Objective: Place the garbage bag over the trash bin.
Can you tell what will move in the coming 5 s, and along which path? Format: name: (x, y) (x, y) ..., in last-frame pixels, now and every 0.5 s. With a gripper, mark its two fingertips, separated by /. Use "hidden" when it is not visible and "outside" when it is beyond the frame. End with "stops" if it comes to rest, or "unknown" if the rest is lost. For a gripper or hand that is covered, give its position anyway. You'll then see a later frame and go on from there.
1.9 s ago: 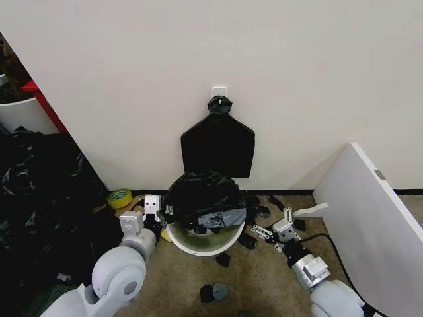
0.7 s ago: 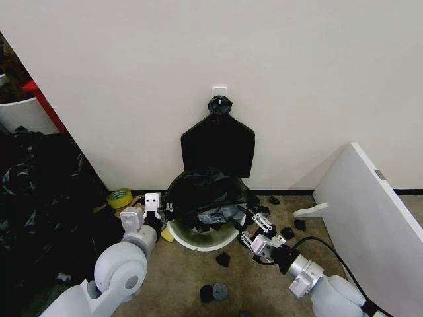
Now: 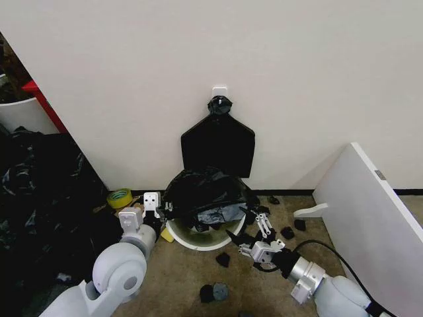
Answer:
black garbage bag: (208, 196) (208, 197) (207, 195) (206, 201) (210, 199) (208, 200) (214, 202) (217, 202) (222, 209) (229, 217) (230, 220)
pale green round trash bin: (205, 210) (206, 211) (204, 207) (203, 201) (210, 201) (207, 202) (214, 204) (216, 204) (221, 210) (228, 217) (229, 221)
robot's left gripper: (171, 197)/(171, 197) (173, 197)/(173, 197) (171, 194)/(171, 194) (169, 186)/(169, 186) (175, 192)/(175, 192) (173, 192)/(173, 191) (181, 194)/(181, 194) (183, 192)/(184, 192) (187, 193)/(188, 193) (195, 200)/(195, 200) (195, 203)/(196, 203)
robot's right gripper: (240, 210)/(229, 231) (239, 211)/(234, 218) (233, 222)/(232, 223) (219, 260)/(219, 260) (229, 235)/(229, 235) (257, 225)/(252, 235) (285, 175)/(267, 181) (247, 175)/(243, 176) (222, 202)/(222, 202) (225, 196)/(225, 196) (237, 195)/(237, 195)

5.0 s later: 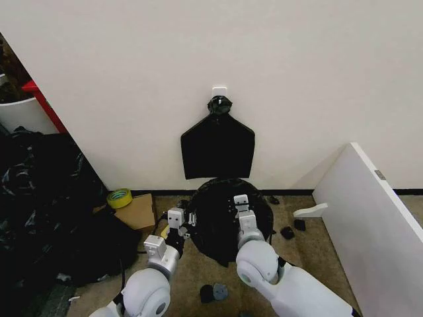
black garbage bag: (230, 220) (228, 223) (228, 221) (229, 221) (230, 221) (233, 222) (230, 221) (231, 225) (232, 230) (229, 227) (229, 225)
pale green round trash bin: (229, 221) (227, 223) (227, 222) (228, 222) (229, 222) (232, 222) (229, 222) (230, 226) (232, 230) (228, 227) (228, 225)
robot's left gripper: (195, 203)/(196, 203) (195, 206)/(195, 206) (194, 205)/(194, 205) (194, 202)/(194, 202) (195, 204)/(195, 204) (197, 205)/(198, 205) (196, 204)/(196, 204) (195, 209)/(196, 209) (198, 211)/(198, 211) (196, 209)/(196, 209) (195, 207)/(196, 207)
robot's right gripper: (237, 195)/(237, 195) (239, 194)/(239, 194) (224, 212)/(224, 212) (230, 209)/(230, 209) (219, 215)/(219, 216) (226, 216)/(226, 216) (225, 209)/(225, 209) (215, 196)/(215, 196) (231, 190)/(231, 190) (218, 207)/(217, 207) (230, 212)/(230, 212)

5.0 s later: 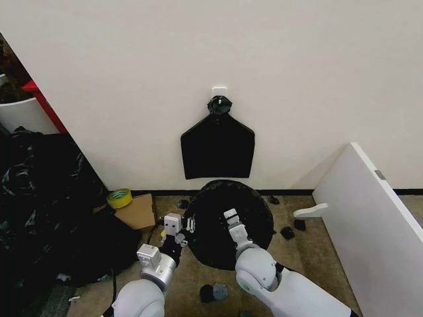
black garbage bag: (229, 225) (227, 224) (226, 222) (228, 221) (220, 208) (212, 206) (204, 207) (194, 201) (196, 201) (198, 201) (204, 213)
pale green round trash bin: (228, 225) (226, 225) (225, 223) (227, 222) (220, 209) (212, 208) (205, 209) (197, 204) (198, 204) (200, 204) (204, 215)
robot's left gripper: (195, 207)/(196, 207) (195, 206)/(195, 206) (192, 204)/(192, 204) (194, 204)/(194, 204) (186, 198)/(187, 198) (197, 214)/(197, 214) (174, 219)/(174, 218) (167, 213)/(168, 213) (171, 212)/(171, 211) (171, 211)/(172, 210) (177, 221)/(177, 221)
robot's right gripper: (230, 212)/(230, 212) (225, 202)/(225, 202) (221, 225)/(221, 225) (231, 215)/(231, 215) (210, 189)/(201, 196) (253, 169)/(223, 181) (264, 175)/(232, 185) (266, 205)/(237, 213) (251, 218)/(225, 228) (255, 214)/(232, 228) (284, 207)/(254, 211)

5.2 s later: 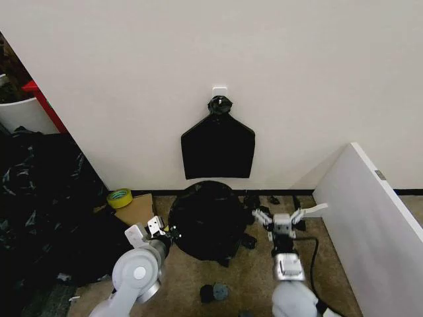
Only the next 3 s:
black garbage bag: (207, 221) (208, 232) stops
pale green round trash bin: (207, 223) (206, 238) stops
robot's left gripper: (179, 227)/(179, 227) (177, 236)/(180, 234) (159, 233)/(175, 225) (127, 190)/(156, 181) (117, 172)/(151, 169) (94, 170)/(128, 163) (105, 174)/(138, 168)
robot's right gripper: (290, 192)/(259, 194) (269, 179)/(238, 187) (269, 180)/(238, 188) (281, 172)/(249, 177) (318, 157)/(285, 159) (318, 160)/(286, 163) (310, 168)/(279, 172)

